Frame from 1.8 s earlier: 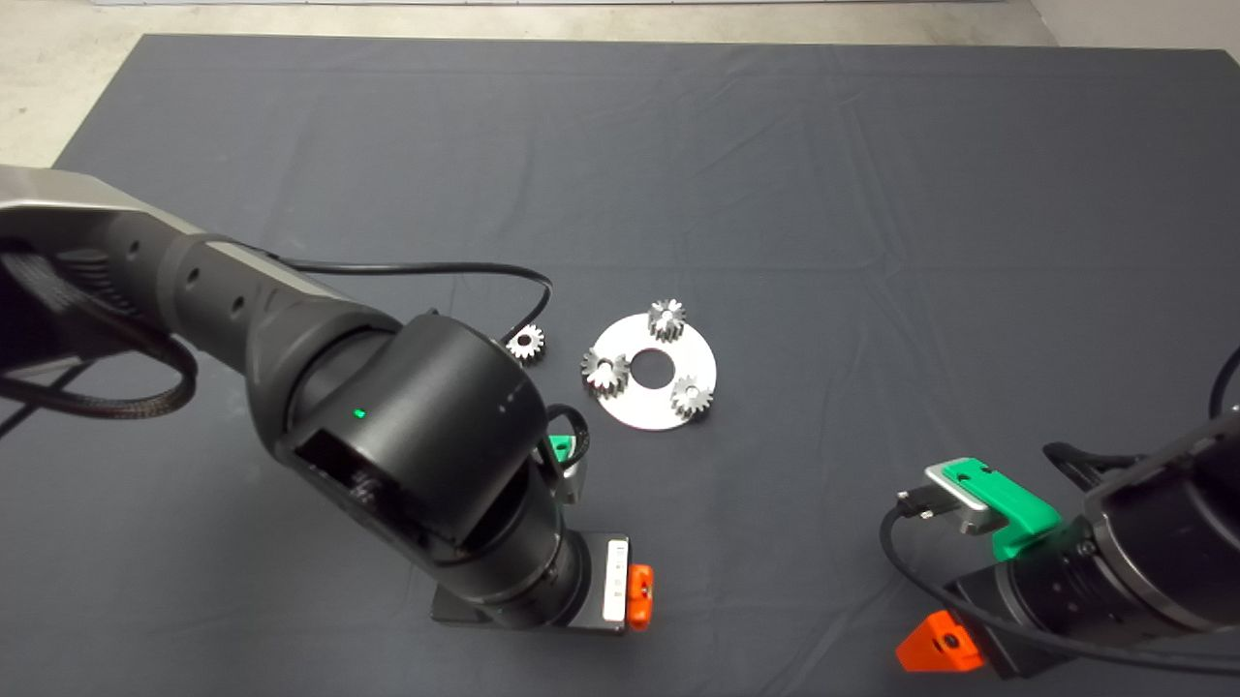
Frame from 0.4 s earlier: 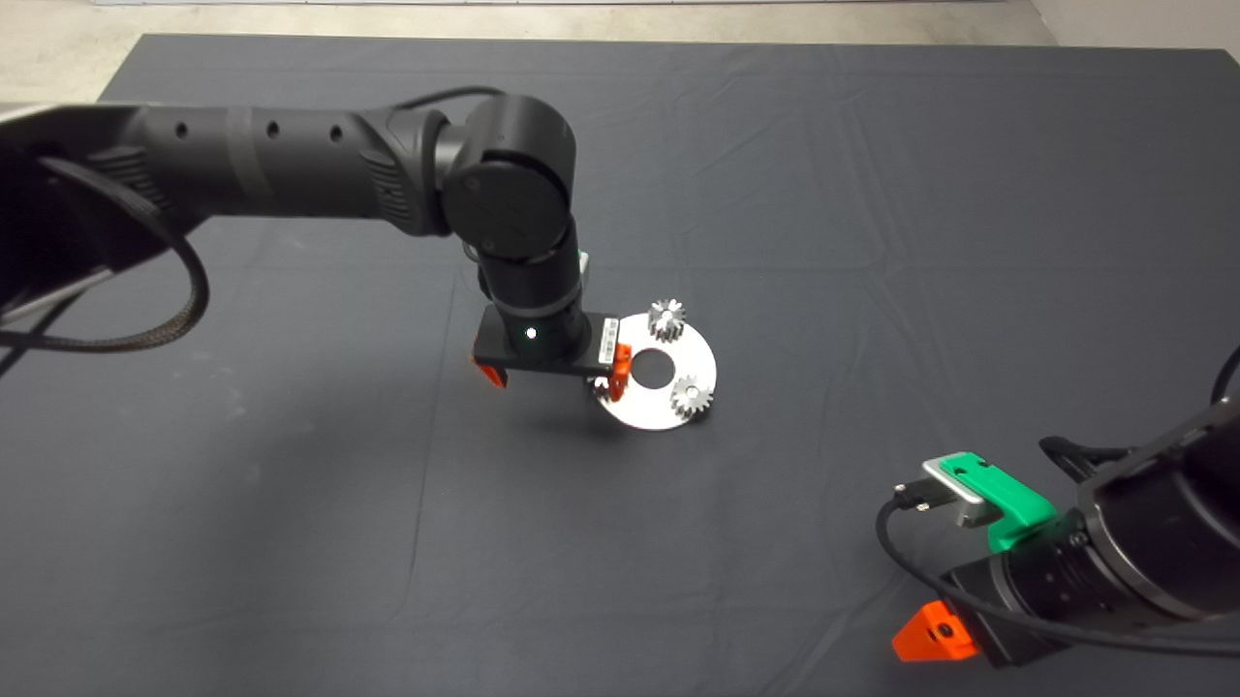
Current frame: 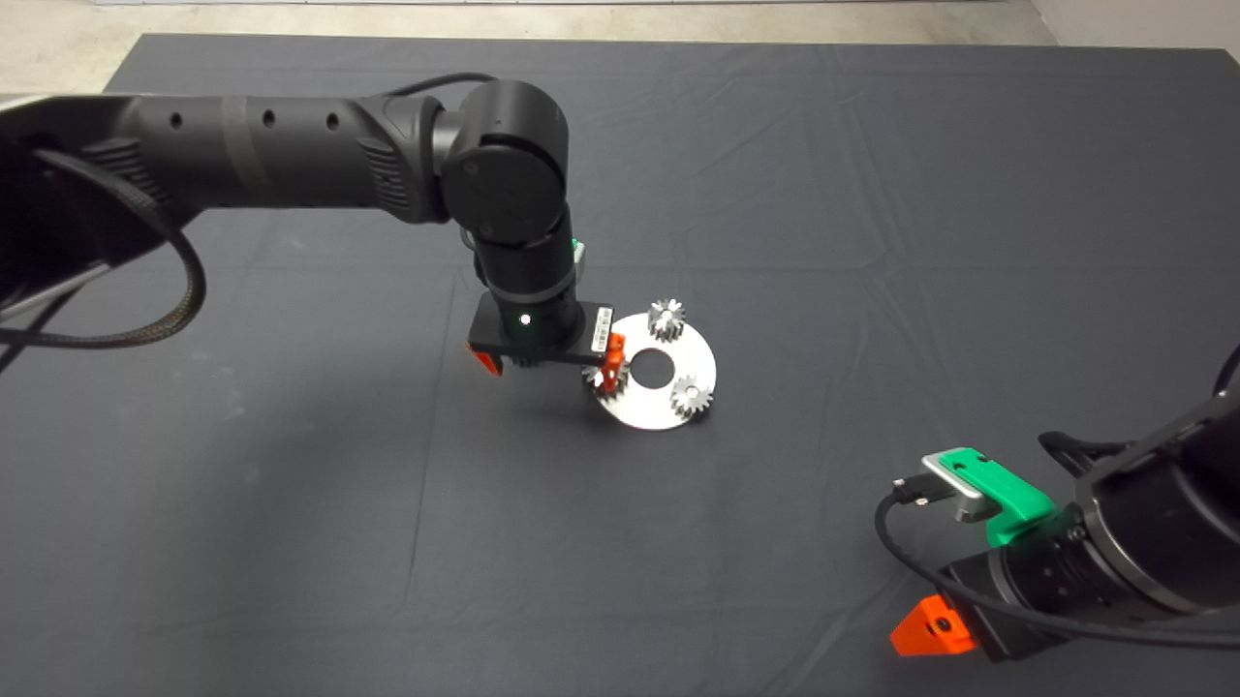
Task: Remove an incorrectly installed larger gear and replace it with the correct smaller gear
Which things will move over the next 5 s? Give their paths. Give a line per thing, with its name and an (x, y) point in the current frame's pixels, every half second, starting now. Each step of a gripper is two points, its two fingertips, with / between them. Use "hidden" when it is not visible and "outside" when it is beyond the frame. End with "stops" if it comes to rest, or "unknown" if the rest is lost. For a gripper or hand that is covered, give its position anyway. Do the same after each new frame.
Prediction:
robot's left gripper: (513, 377)/(607, 384) (507, 357)/(597, 367) (501, 336)/(589, 346) (503, 353)/(588, 362) (504, 346)/(589, 356) (505, 306)/(589, 317) (502, 303)/(587, 314) (477, 301)/(562, 310) (475, 306)/(560, 315) (484, 340)/(568, 349) (485, 331)/(568, 340)

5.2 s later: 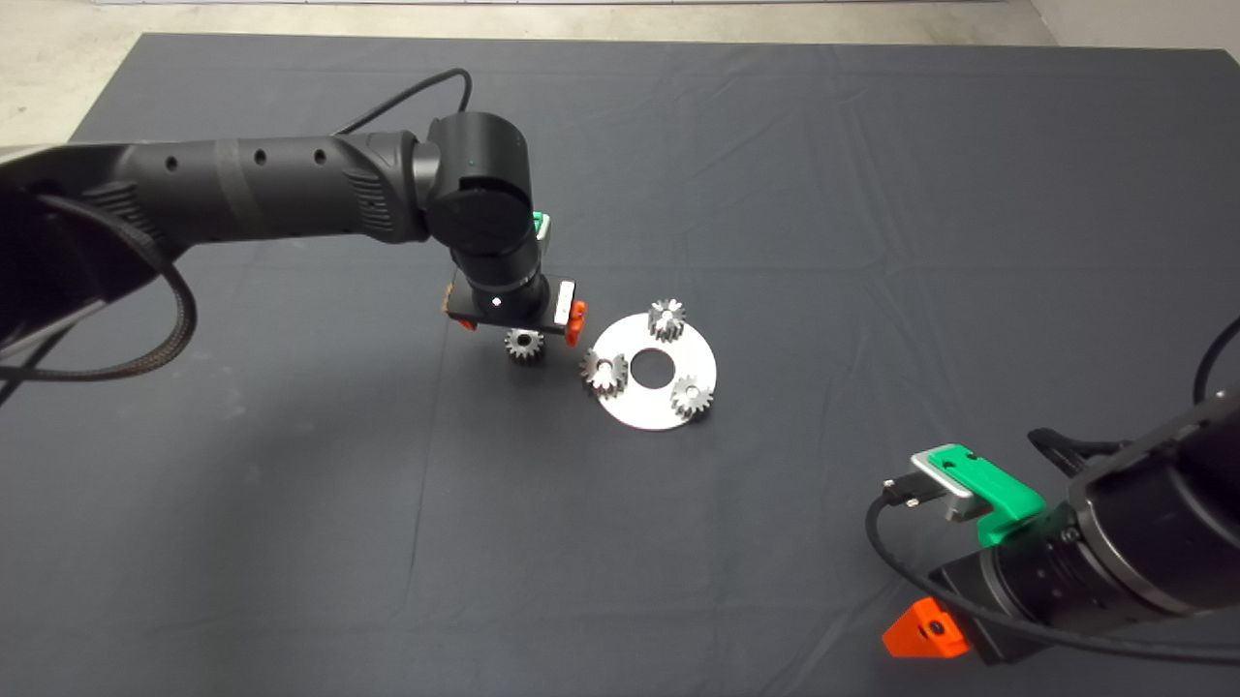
robot's left gripper: (484, 330)/(568, 338) (486, 347)/(568, 355) (485, 344)/(567, 352) (495, 339)/(575, 345) (496, 339)/(576, 344) (497, 338)/(577, 343) (497, 338)/(576, 343) (500, 338)/(570, 343) (505, 338)/(567, 342) stops

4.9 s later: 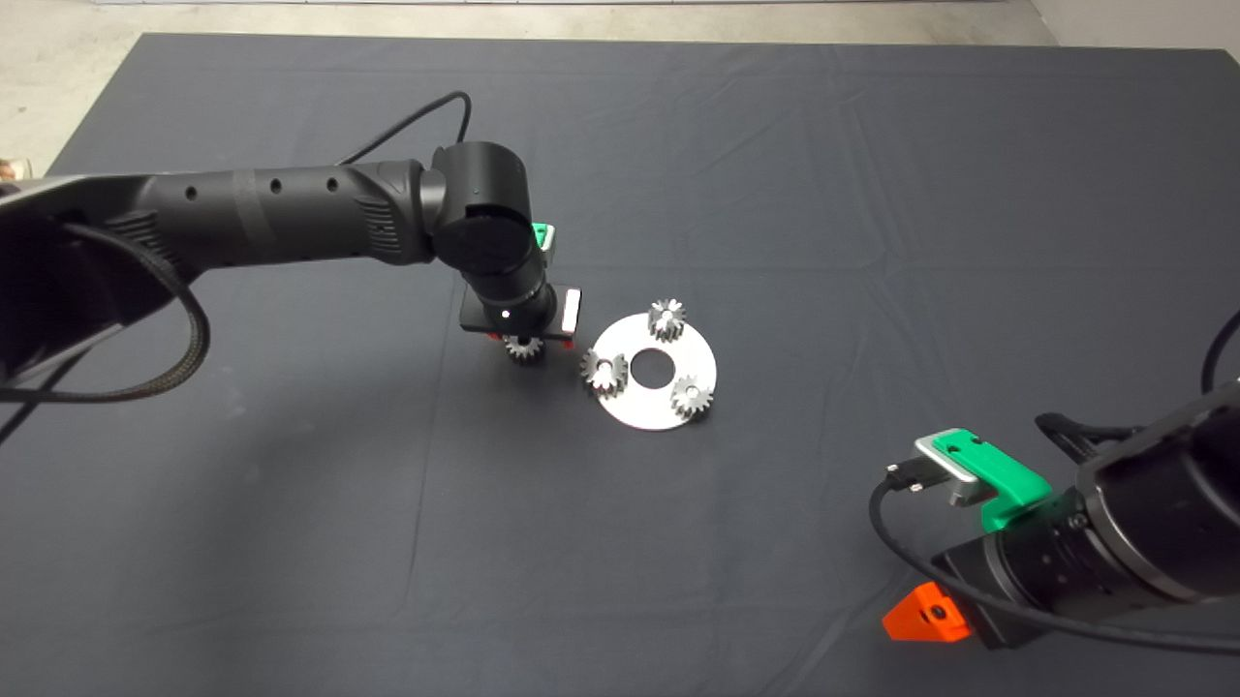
robot's left gripper: (510, 338)/(567, 341) (513, 338)/(562, 341) (513, 338)/(561, 341) (513, 338)/(555, 341) (516, 339)/(550, 340) (518, 339)/(548, 340) (520, 339)/(546, 340) (523, 341)/(545, 342) (524, 343)/(542, 345) (518, 355)/(536, 356) (516, 364)/(534, 365)

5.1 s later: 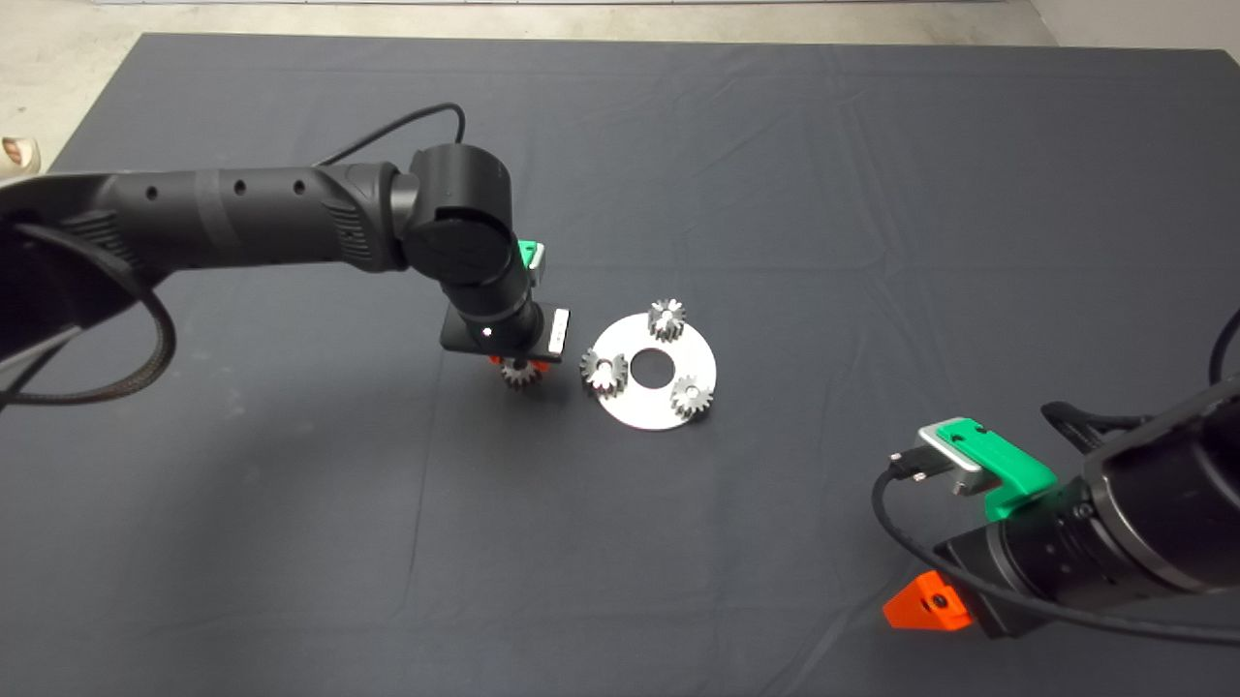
small metal gear: (519, 368) (520, 359) (525, 362) (533, 383) (535, 395) (527, 394) (525, 401) (530, 415) (534, 430) stops
robot's left gripper: (516, 359)/(534, 361) (512, 329)/(532, 330) (526, 359)/(547, 360) (530, 370)/(551, 371) (532, 388)/(554, 390) (506, 382)/(529, 382) (514, 383)/(536, 384) (517, 394)/(537, 394) (530, 429)/(550, 429) stops
robot's right gripper: (903, 615)/(1003, 578) (900, 607)/(1000, 572) (890, 588)/(991, 558) (874, 566)/(973, 537) (872, 564)/(971, 535) (871, 564)/(970, 535) (871, 563)/(970, 533) (871, 556)/(971, 527) (872, 543)/(972, 514) stops

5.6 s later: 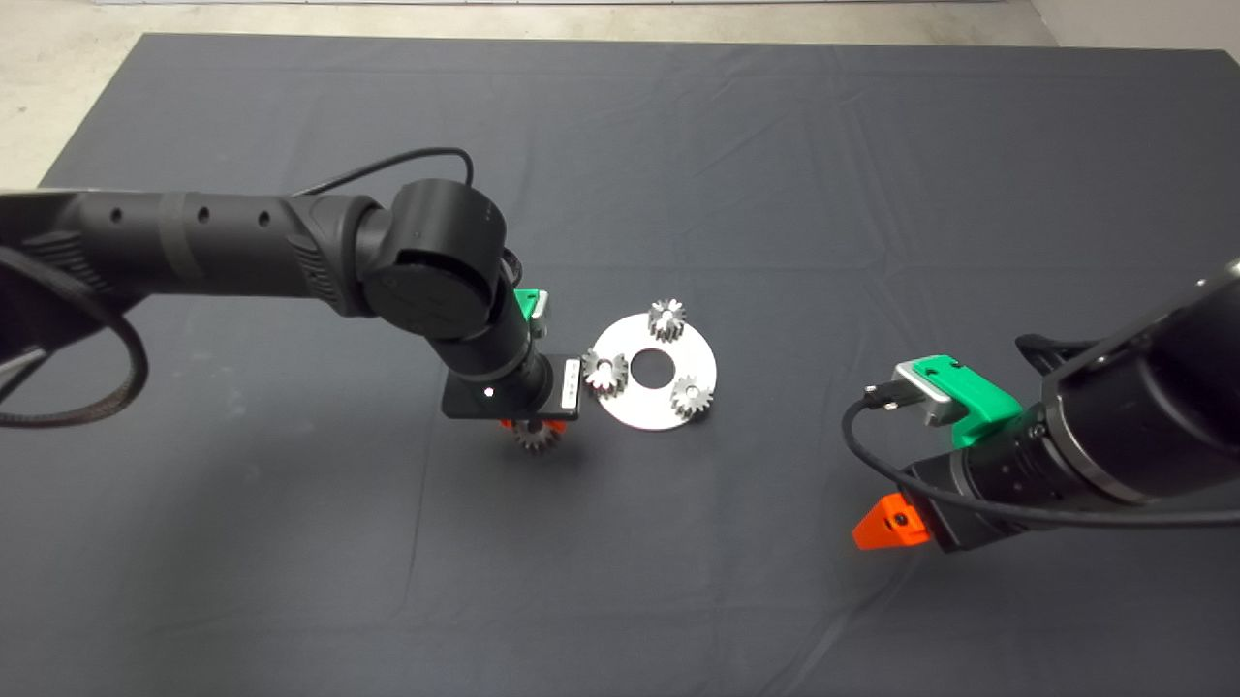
robot's left gripper: (531, 426)/(551, 425) (534, 440)/(561, 439) (537, 440)/(571, 439) (536, 438)/(575, 437) (582, 412)/(619, 414) (587, 369)/(630, 374) (580, 366)/(633, 374) (584, 368)/(649, 378) (585, 368)/(655, 379) (582, 360)/(650, 371) (581, 344)/(649, 355)

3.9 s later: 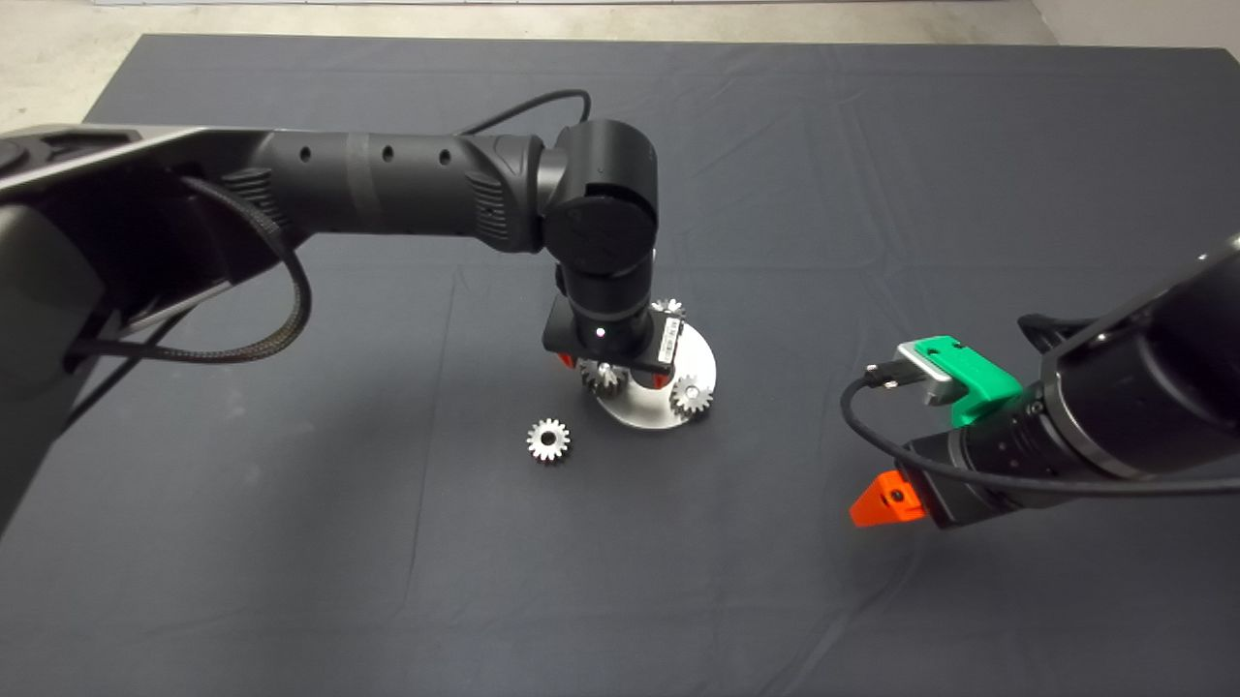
robot's left gripper: (586, 368)/(656, 380) (582, 364)/(651, 375) (582, 347)/(649, 358) (577, 345)/(644, 354) (579, 359)/(645, 368) (580, 359)/(646, 366) (582, 367)/(648, 374) stops

